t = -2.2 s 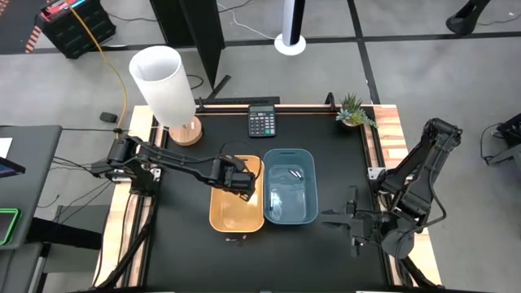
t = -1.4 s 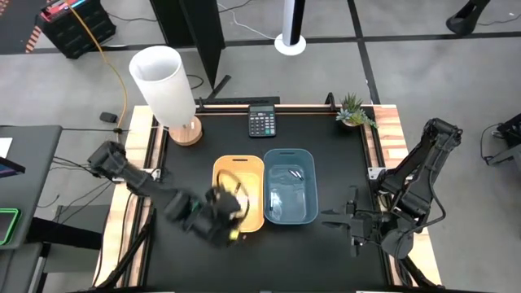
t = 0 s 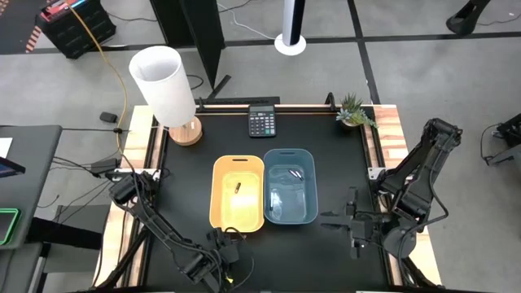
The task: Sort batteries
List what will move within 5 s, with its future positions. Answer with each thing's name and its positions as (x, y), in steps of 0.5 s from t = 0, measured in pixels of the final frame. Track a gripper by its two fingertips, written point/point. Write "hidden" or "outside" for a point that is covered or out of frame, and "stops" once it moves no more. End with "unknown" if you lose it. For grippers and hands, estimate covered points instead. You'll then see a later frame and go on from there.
left gripper: (219, 231)/(232, 237) (221, 230)/(234, 236) (223, 232)/(236, 237) (226, 234)/(236, 239) (229, 236)/(234, 240) (227, 235)/(231, 238) (220, 232)/(224, 235) (210, 235)/(214, 238) (225, 210)/(227, 214) (239, 185)/(241, 190) (242, 175)/(244, 180)

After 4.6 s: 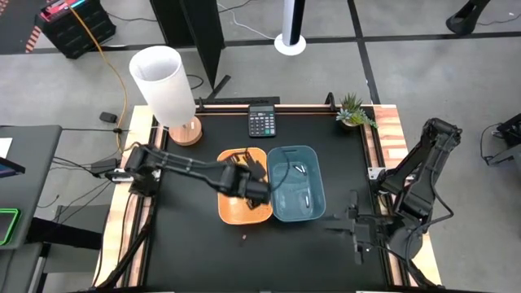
left gripper: (241, 181)/(243, 186) (242, 174)/(244, 179) (241, 173)/(246, 182) (240, 173)/(245, 183) (239, 174)/(244, 184) (220, 215)/(230, 223) (228, 231)/(240, 238) (232, 233)/(244, 238) stops

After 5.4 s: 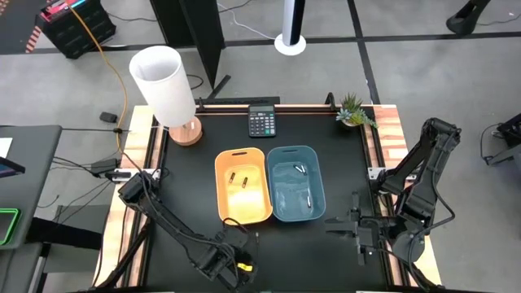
yellow bin: (243, 186) (243, 186) (243, 183) (243, 177) (243, 175) stops
black and copper battery: (245, 182) (245, 182) (245, 180) (244, 174) (243, 171) stops
left gripper: (234, 233)/(247, 237) (246, 234)/(258, 238) (252, 230)/(264, 234) (253, 224)/(265, 230) (253, 223)/(264, 228) (253, 221)/(262, 226) (253, 220)/(260, 225) (253, 220)/(258, 223) (253, 220)/(257, 223) (248, 220)/(252, 223) (241, 222)/(246, 225)
right gripper: (324, 221)/(326, 231) (325, 222)/(327, 233) (328, 226)/(330, 237) (331, 231)/(334, 241) (334, 234)/(336, 244) stops

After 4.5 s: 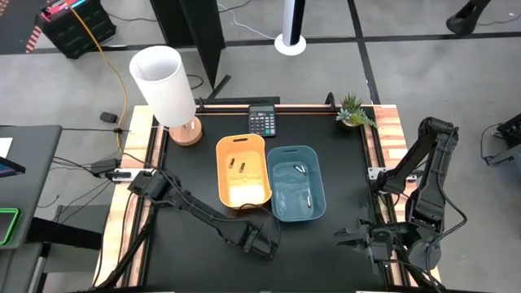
black and copper battery: hidden hidden hidden (235, 206) hidden hidden hidden hidden (247, 186) stops
left gripper: (248, 220)/(252, 223) (241, 222)/(246, 225) (237, 215)/(241, 217) (233, 205)/(238, 208) (247, 180)/(249, 185) (245, 183)/(247, 188) (241, 178)/(244, 184) (238, 172)/(241, 179) (229, 176)/(231, 180) (216, 180)/(216, 181) (213, 173)/(213, 175)
right gripper: (334, 234)/(336, 244) (334, 234)/(336, 244) (334, 234)/(336, 244) (334, 234)/(336, 244) (334, 234)/(336, 244) (333, 233)/(335, 243) (329, 226)/(331, 236) (325, 220)/(326, 229) (323, 212)/(324, 217) (319, 189)/(319, 191) (309, 172)/(309, 173)

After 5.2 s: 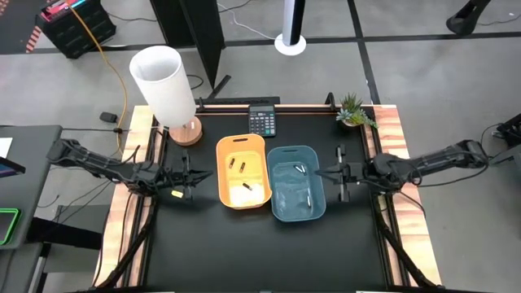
right gripper: (314, 171)/(314, 173) (326, 170)/(326, 172) (328, 174)/(328, 175) (326, 177)/(326, 179) (326, 179)/(326, 181) (326, 173)/(326, 174) (327, 165)/(327, 167) stops

